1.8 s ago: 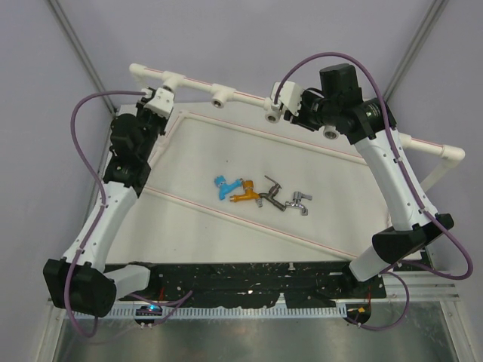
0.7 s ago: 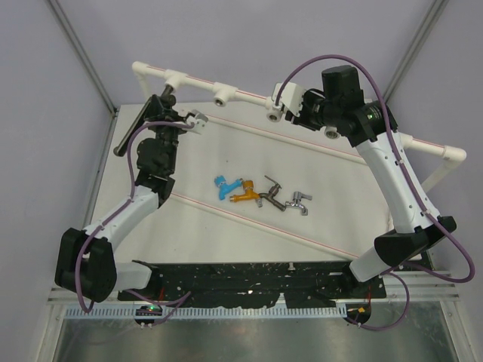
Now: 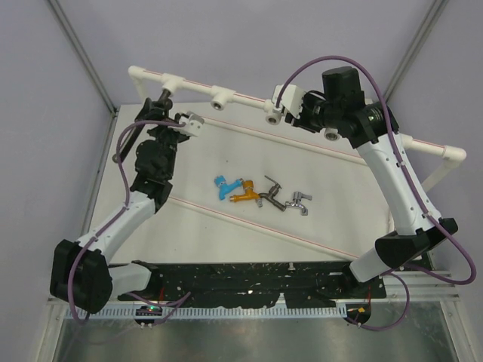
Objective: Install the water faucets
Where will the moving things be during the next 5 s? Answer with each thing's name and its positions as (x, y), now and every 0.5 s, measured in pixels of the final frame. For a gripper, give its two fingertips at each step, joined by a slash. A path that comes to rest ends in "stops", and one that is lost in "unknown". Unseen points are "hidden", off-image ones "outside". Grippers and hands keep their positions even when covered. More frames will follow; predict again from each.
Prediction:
robot's left gripper: (150, 99)/(178, 113) (151, 107)/(182, 123) (126, 121)/(159, 120) (119, 128)/(130, 107) (121, 148)/(128, 126) (131, 150)/(134, 127) (116, 130)/(137, 116) (140, 114)/(171, 124) (156, 105)/(173, 117) (166, 111)/(170, 117) (169, 111)/(173, 127)

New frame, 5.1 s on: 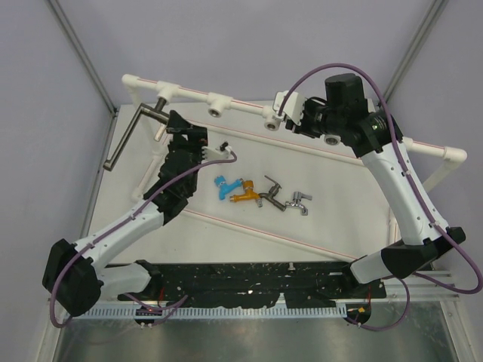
long-spout dark metal faucet: (138, 128) (138, 128) (138, 128) (138, 128) (138, 128) (138, 126) hidden (153, 134) stops
robot's left gripper: (174, 112)/(177, 131) (163, 114)/(189, 135) (99, 105)/(130, 101) (132, 104)/(142, 92) (139, 111)/(148, 102) (147, 108)/(151, 107) (153, 107)/(162, 111) (183, 119)/(197, 132) (142, 106)/(175, 116) (132, 116)/(148, 104) (146, 106)/(149, 104)

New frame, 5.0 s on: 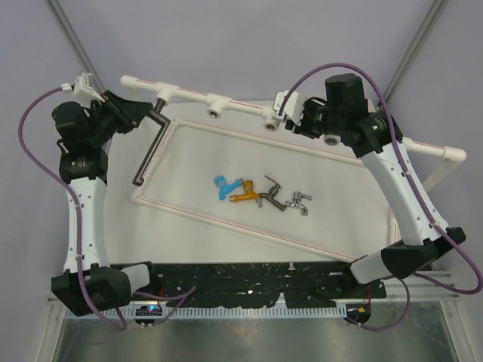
long-spout dark metal faucet: (152, 136) hidden (139, 131) stops
robot's left gripper: (147, 106)/(150, 104) (156, 106)/(165, 109) (167, 112)/(182, 124) (169, 114)/(193, 133) (177, 122)/(207, 140) (127, 116)/(155, 112) (129, 114)/(143, 101) (143, 120)/(152, 107) (149, 120)/(156, 111) (145, 115)/(155, 111) (145, 115)/(162, 121)

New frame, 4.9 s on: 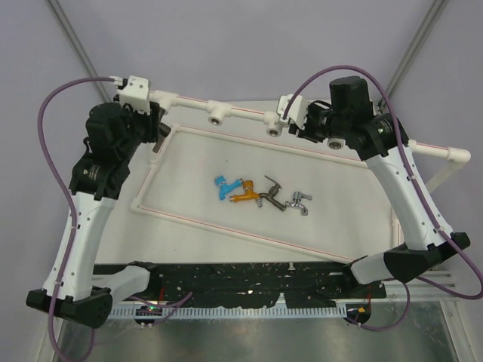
long-spout dark metal faucet: (136, 134) (141, 138) (146, 142) (149, 144) hidden (150, 146) (150, 146) (145, 148) (137, 143) (133, 136) (133, 136)
robot's left gripper: (143, 114)/(160, 117) (157, 113)/(181, 131) (111, 110)/(149, 113) (146, 121)/(167, 119) (167, 125)/(177, 130) (149, 118)/(177, 131) (119, 113)/(150, 109) (143, 112)/(152, 112) (175, 122)/(185, 128) (183, 131)/(208, 147) (120, 110)/(153, 111)

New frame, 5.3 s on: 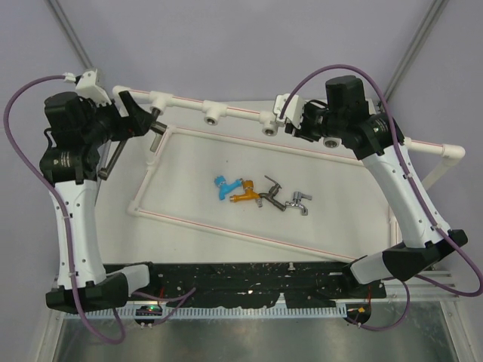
long-spout dark metal faucet: (133, 136) (136, 136) (143, 139) (149, 144) (149, 144) (149, 144) (143, 145) (138, 142) hidden hidden hidden
robot's left gripper: (128, 120)/(153, 115) (144, 118)/(150, 117) (150, 118)/(161, 121) (200, 142)/(213, 157) (131, 120)/(166, 126) (139, 127)/(162, 121) (150, 124)/(159, 125) (159, 129)/(169, 137) (178, 120)/(200, 141) (128, 106)/(164, 115) (147, 112)/(176, 119)

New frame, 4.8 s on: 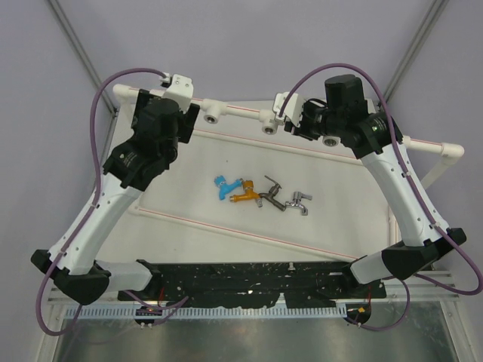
robot's left gripper: (146, 111)/(178, 119) (153, 114)/(168, 119) (147, 118)/(173, 130) (149, 110)/(160, 111) (181, 123)/(186, 124) (150, 104)/(176, 107) (126, 112)/(146, 102) (125, 124)/(143, 116) (129, 132)/(136, 130) (131, 130)/(134, 131) (137, 126)/(142, 129)

